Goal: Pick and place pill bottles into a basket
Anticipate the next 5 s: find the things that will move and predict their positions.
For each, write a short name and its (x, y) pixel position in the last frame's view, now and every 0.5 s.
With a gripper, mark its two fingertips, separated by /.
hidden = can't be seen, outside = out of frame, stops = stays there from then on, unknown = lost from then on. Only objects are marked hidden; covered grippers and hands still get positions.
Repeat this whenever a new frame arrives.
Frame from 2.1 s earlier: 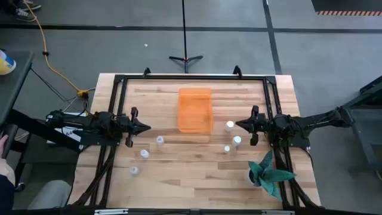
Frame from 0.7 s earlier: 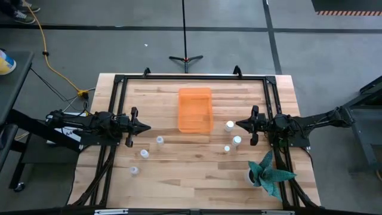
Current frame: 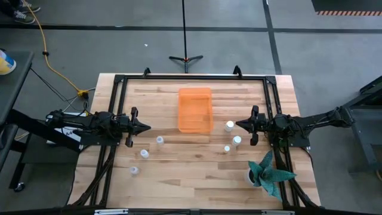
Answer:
white pill bottle: (229, 126) (229, 126) (229, 126) (229, 126) (229, 126) (229, 126) (228, 125) (224, 121) (221, 118) (215, 115) (207, 117)
robot's right gripper: (236, 123)/(236, 123) (236, 123)/(236, 123) (236, 123)/(236, 123) (236, 121)/(236, 121) (233, 119)/(235, 111) (227, 125)/(228, 115) (228, 127)/(229, 118) (227, 128)/(228, 119) (226, 125)/(226, 120) (217, 117)/(217, 111) (204, 122)/(203, 116)

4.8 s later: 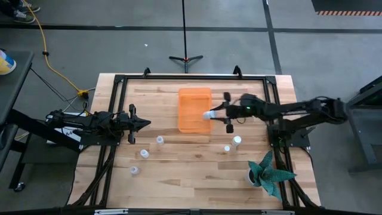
white pill bottle: (209, 115) (204, 119) stops
robot's right gripper: (210, 118)/(209, 112) (203, 122)/(201, 117) (202, 123)/(200, 117) (203, 121)/(201, 111) (225, 132)/(222, 122) (236, 140)/(234, 129) (237, 144)/(235, 134) (237, 144)/(236, 135) (237, 142)/(236, 137) (233, 138)/(232, 133) (216, 118)/(214, 112)

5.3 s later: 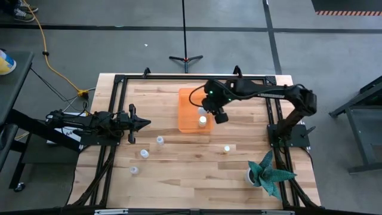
robot's right gripper: (208, 111)/(206, 106) (207, 109)/(205, 105) (209, 113)/(207, 108) (210, 111)/(208, 104) (213, 121)/(211, 116) (220, 142)/(218, 137) (224, 152)/(221, 142) (226, 154)/(223, 144) (226, 154)/(224, 145) (226, 152)/(225, 147) (218, 151)/(217, 147)

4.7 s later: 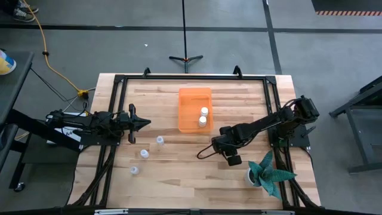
robot's left gripper: (150, 120)/(151, 122) (150, 120)/(151, 122) (150, 120)/(151, 122) (150, 120)/(151, 122) (150, 120)/(151, 122) (150, 120)/(151, 122) (150, 120)/(151, 122) (150, 120)/(151, 122) (150, 120)/(151, 122) (149, 115)/(149, 116) (148, 112)/(149, 114)
robot's right gripper: (226, 152)/(225, 149) (211, 142)/(210, 138) (207, 126)/(206, 122) (206, 129)/(204, 125) (206, 129)/(204, 124) (207, 125)/(204, 118) (216, 122)/(215, 118) (231, 119)/(231, 117) (234, 116)/(235, 114) stops

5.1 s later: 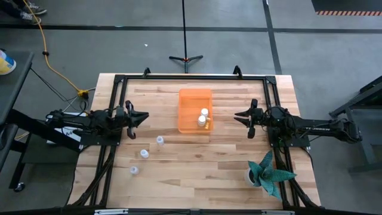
white pill bottle with pink label: (160, 141) (160, 141) (160, 141) (159, 140) (159, 142) (163, 146) (165, 147) (164, 147) (163, 148) (161, 149) (159, 150)
robot's left gripper: (148, 112)/(148, 116) (154, 119)/(153, 131) (165, 134)/(163, 144) (161, 134)/(161, 143) (161, 133)/(161, 143) (162, 133)/(163, 143) (162, 140)/(168, 142) (163, 140)/(171, 141) (164, 141)/(173, 141) (158, 143)/(167, 147) (158, 143)/(166, 149)

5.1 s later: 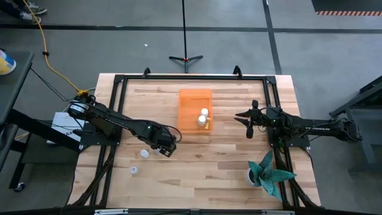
white pill bottle with pink label: (159, 150) hidden hidden hidden hidden hidden hidden (190, 106) (187, 110) (186, 117) (184, 120)
robot's left gripper: (158, 143)/(166, 149) (161, 141)/(165, 150) (158, 143)/(164, 150) (157, 144)/(164, 151) (158, 145)/(163, 151) (163, 142)/(166, 148) (186, 117)/(189, 124) (195, 107)/(197, 114) (191, 108)/(192, 114) (190, 117)/(191, 124) (189, 117)/(191, 125)

